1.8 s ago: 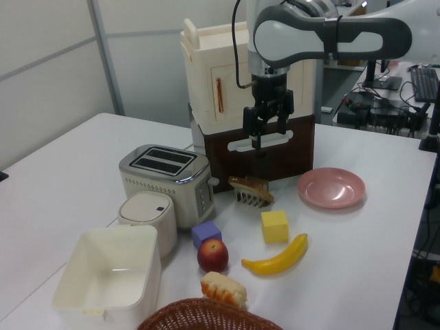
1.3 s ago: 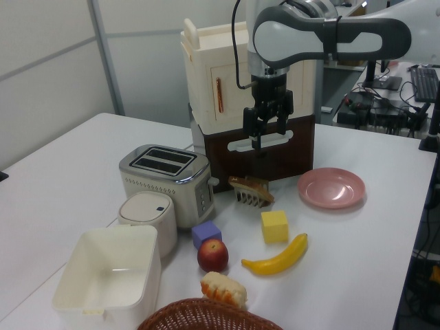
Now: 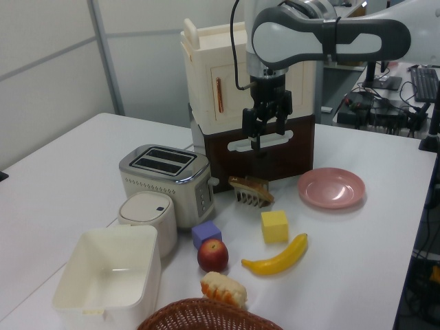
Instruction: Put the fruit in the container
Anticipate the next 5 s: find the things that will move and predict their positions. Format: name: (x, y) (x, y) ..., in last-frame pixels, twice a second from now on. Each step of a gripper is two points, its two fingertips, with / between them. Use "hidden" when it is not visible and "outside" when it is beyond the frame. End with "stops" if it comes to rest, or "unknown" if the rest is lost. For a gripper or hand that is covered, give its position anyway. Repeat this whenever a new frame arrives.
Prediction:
gripper: (280, 134)/(257, 149) (280, 135)/(257, 149) (275, 153)/(253, 169) (276, 182)/(255, 200) (275, 197)/(263, 220) (280, 205)/(284, 227) (271, 222)/(280, 246) (261, 239)/(265, 265) (265, 239)/(268, 266) (269, 243)/(272, 270) (273, 252)/(276, 275)

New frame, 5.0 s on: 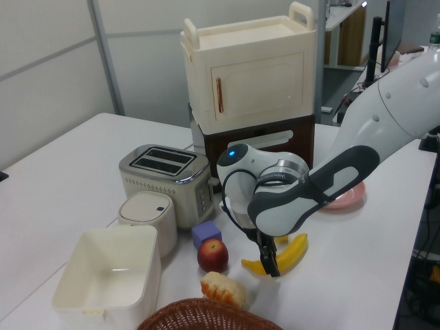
yellow banana: (280, 260) (285, 258) (267, 239) (228, 204) (182, 206) (150, 214) (136, 206) (126, 213) (118, 226) (112, 220) (106, 217)
gripper: (273, 251)/(276, 275) (274, 260)/(275, 270) (256, 239)/(254, 249) (218, 198)/(213, 208) (164, 197)/(157, 206) (133, 202)/(124, 211) (123, 191)/(113, 198) (117, 203)/(107, 210) (106, 213)/(96, 221) (102, 206)/(92, 214) (97, 202)/(87, 211)

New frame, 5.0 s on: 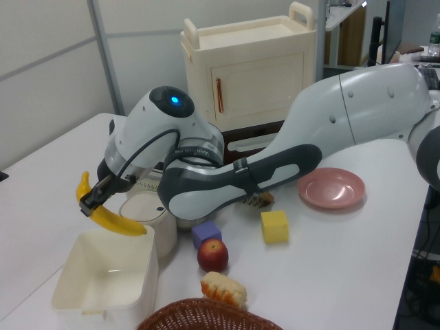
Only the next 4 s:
yellow banana: (106, 217) (104, 226) (110, 271) (118, 289) stops
gripper: (97, 203)/(86, 211) (94, 215)/(84, 224) (95, 217)/(81, 233) (102, 211)/(78, 238) (133, 187)/(105, 211) (219, 150)/(191, 173) (282, 129)/(253, 145) (290, 133)/(262, 146) (291, 133)/(264, 146)

